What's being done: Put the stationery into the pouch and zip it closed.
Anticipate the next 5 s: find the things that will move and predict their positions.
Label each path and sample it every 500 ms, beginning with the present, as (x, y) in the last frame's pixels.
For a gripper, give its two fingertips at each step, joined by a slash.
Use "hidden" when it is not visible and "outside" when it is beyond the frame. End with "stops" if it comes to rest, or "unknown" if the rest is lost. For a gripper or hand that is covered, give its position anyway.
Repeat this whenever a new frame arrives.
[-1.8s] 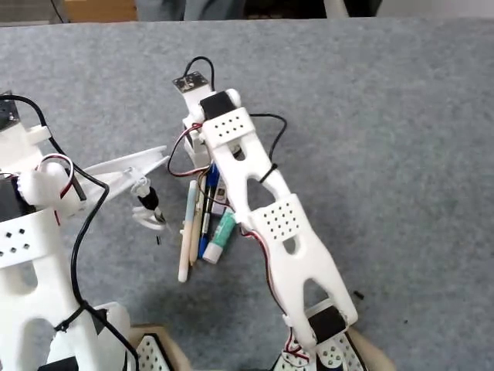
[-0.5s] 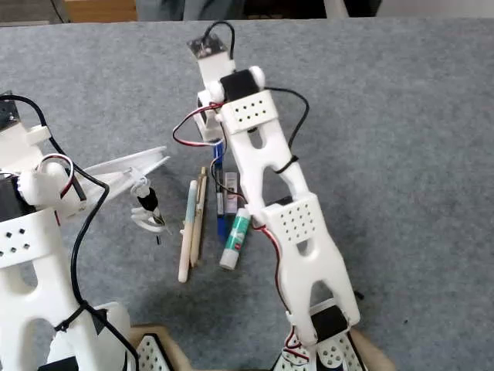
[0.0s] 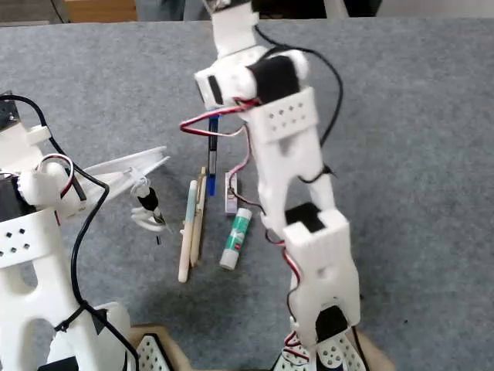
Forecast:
blue and black pen: (213, 141) (200, 129) (179, 120) (133, 126) (101, 130) (111, 132) (115, 136) (108, 150) (106, 168) (104, 182) hidden
translucent zip pouch: (117, 175) (117, 175) (117, 175) (117, 175) (117, 175) (117, 175) (117, 175) (117, 175) (117, 174) (117, 172) (122, 166)
left gripper: (71, 200)/(74, 197) (71, 200)/(74, 197) (71, 200)/(74, 197) (71, 200)/(74, 197) (71, 200)/(74, 197) (71, 200)/(74, 197) (71, 200)/(74, 197) (71, 199)/(74, 196) (71, 198)/(74, 195) (71, 195)/(74, 192) (75, 188)/(78, 184)
right gripper: (209, 99)/(219, 96) (203, 82)/(217, 74) (185, 68)/(203, 55) (132, 69)/(149, 56) (93, 71)/(110, 59) (103, 78)/(119, 66) (105, 90)/(120, 78) (109, 95)/(126, 82) (151, 69)/(174, 58) (196, 52)/(224, 44) (258, 74)/(282, 69)

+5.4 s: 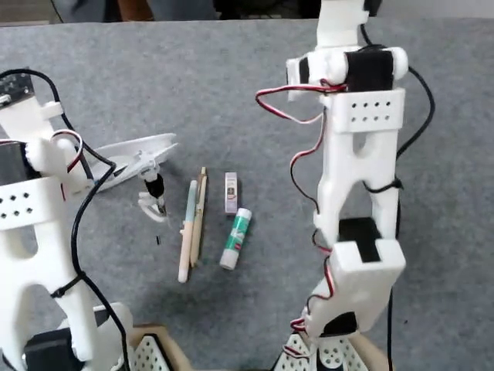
translucent zip pouch: (125, 162) (124, 160) (120, 151) (127, 163) (134, 175) (136, 183) (131, 184) stops
left gripper: (79, 182)/(82, 179) (77, 176)/(81, 173) (71, 152)/(74, 149) (79, 167)/(82, 164) (87, 183)/(90, 179) (88, 192)/(91, 189) (82, 193)/(85, 190) stops
right gripper: (307, 91)/(328, 90) (278, 122)/(299, 119) (270, 133)/(292, 129) (250, 150)/(270, 144) (229, 167)/(248, 159) (214, 184)/(233, 175) (214, 191)/(232, 182) (220, 187)/(238, 179) (221, 188)/(238, 181) (227, 187)/(239, 183) (224, 179)/(235, 175)

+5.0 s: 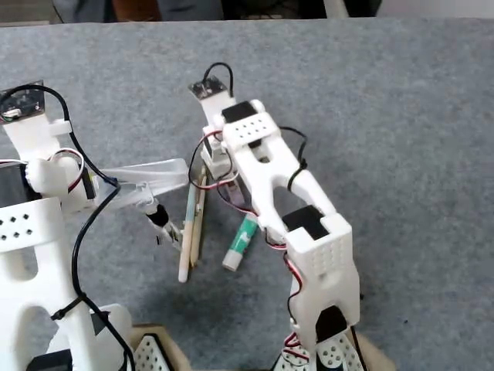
small lilac eraser: (232, 186) (228, 145) (225, 118) hidden hidden (117, 131) hidden (128, 147) hidden hidden hidden
right gripper: (224, 179)/(235, 175) (220, 139)/(232, 134) (214, 111)/(226, 105) (189, 121)/(201, 112) (137, 134)/(149, 125) (104, 133)/(118, 125) (110, 148)/(123, 139) (114, 166)/(127, 156) (112, 207)/(122, 196) (103, 201)/(113, 189) (105, 186)/(115, 173)

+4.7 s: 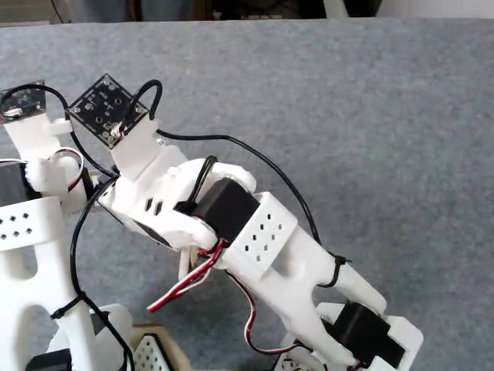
blue and black pen: hidden hidden (122, 179) (123, 179) hidden hidden (137, 177) (137, 177) (134, 178) hidden hidden
translucent zip pouch: (131, 184) (131, 184) (132, 184) (134, 184) (135, 184) (133, 184) (132, 184) (132, 184) (129, 185) (122, 189) (122, 189)
left gripper: (82, 193)/(85, 190) (83, 192)/(86, 189) (84, 193)/(87, 190) (86, 193)/(89, 190) (88, 193)/(91, 190) (85, 193)/(88, 190) (83, 193)/(86, 190) (83, 193)/(86, 190) (77, 193)/(80, 190) (66, 196)/(69, 192) (66, 196)/(69, 192)
right gripper: (103, 190)/(113, 179) (106, 183)/(116, 170) (107, 191)/(118, 173) (109, 198)/(122, 174) (110, 203)/(125, 175) (163, 172)/(183, 153) (215, 165)/(237, 153) (240, 191)/(261, 181) (199, 190)/(217, 181) (194, 186)/(211, 179) (197, 184)/(213, 178)

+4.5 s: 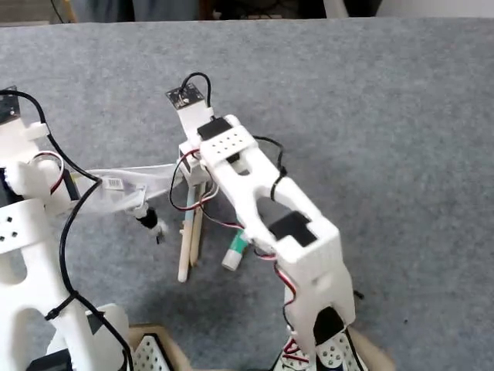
beige pen: (198, 217) (200, 217) (202, 217) (204, 220) (210, 214) (212, 173) (199, 126) (184, 122) (179, 142) (154, 146) (121, 140)
right gripper: (194, 186)/(211, 179) (197, 184)/(213, 178) (199, 183)/(215, 177) (201, 182)/(214, 178) (203, 171)/(212, 168) (202, 132)/(211, 128) (192, 91)/(203, 85) (178, 90)/(190, 81) (170, 109)/(182, 98) (139, 115)/(150, 103) (96, 112)/(107, 100)

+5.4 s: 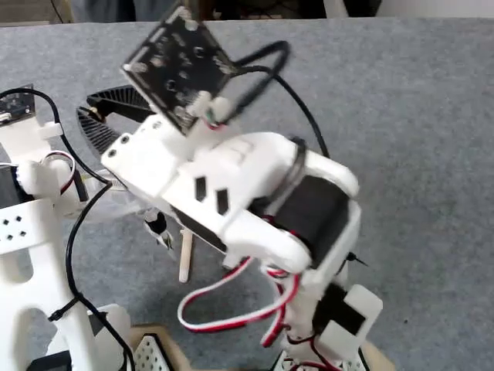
small lilac eraser: (114, 185) (114, 185) hidden hidden hidden (114, 185) (108, 184) (102, 184) hidden hidden hidden
beige pen: (107, 139) (107, 150) (101, 167) (101, 186) (104, 199) (104, 199) (96, 200) (92, 201) (87, 203) (82, 205) (79, 206)
translucent zip pouch: (126, 192) (126, 192) (126, 192) (126, 192) (126, 192) (126, 192) (118, 191) (114, 192) (112, 195) (108, 199) (105, 200)
left gripper: (73, 196)/(76, 193) (73, 196)/(76, 193) (73, 196)/(76, 193) (73, 196)/(76, 193) (73, 196)/(76, 193) (73, 196)/(76, 193) (63, 197)/(66, 194) (58, 198)/(61, 195) (58, 198)/(61, 195) (54, 199)/(57, 196) (52, 199)/(55, 196)
right gripper: (78, 111)/(89, 99) (80, 123)/(90, 111) (79, 144)/(89, 133) (79, 153)/(91, 136) (94, 143)/(111, 121) (192, 108)/(213, 94) (233, 150)/(251, 143) (193, 173)/(210, 164) (181, 183)/(197, 174) (177, 191)/(194, 181) (174, 195)/(191, 185)

